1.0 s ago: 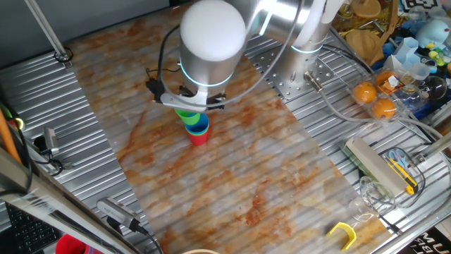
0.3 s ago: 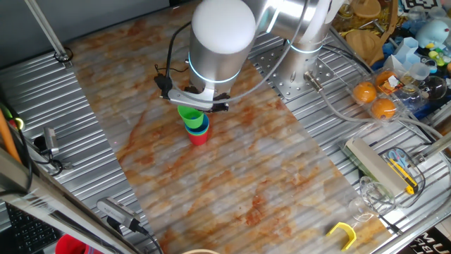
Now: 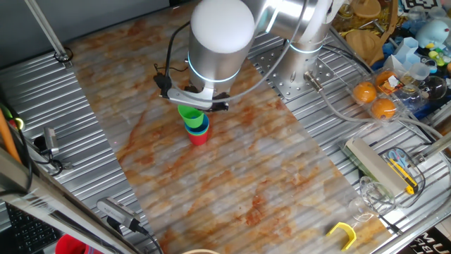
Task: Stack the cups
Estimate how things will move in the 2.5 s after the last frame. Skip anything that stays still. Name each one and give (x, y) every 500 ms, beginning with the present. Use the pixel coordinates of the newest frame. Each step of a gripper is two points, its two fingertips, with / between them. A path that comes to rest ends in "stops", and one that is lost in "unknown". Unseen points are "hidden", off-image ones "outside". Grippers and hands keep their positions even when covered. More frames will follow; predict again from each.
green plastic cup: (191, 113) (192, 115) (197, 125) stops
gripper: (204, 109)/(203, 109) (204, 109)/(204, 109) (206, 109)/(201, 108) (205, 111)/(199, 109) (189, 110)/(188, 110) (163, 100)/(163, 100)

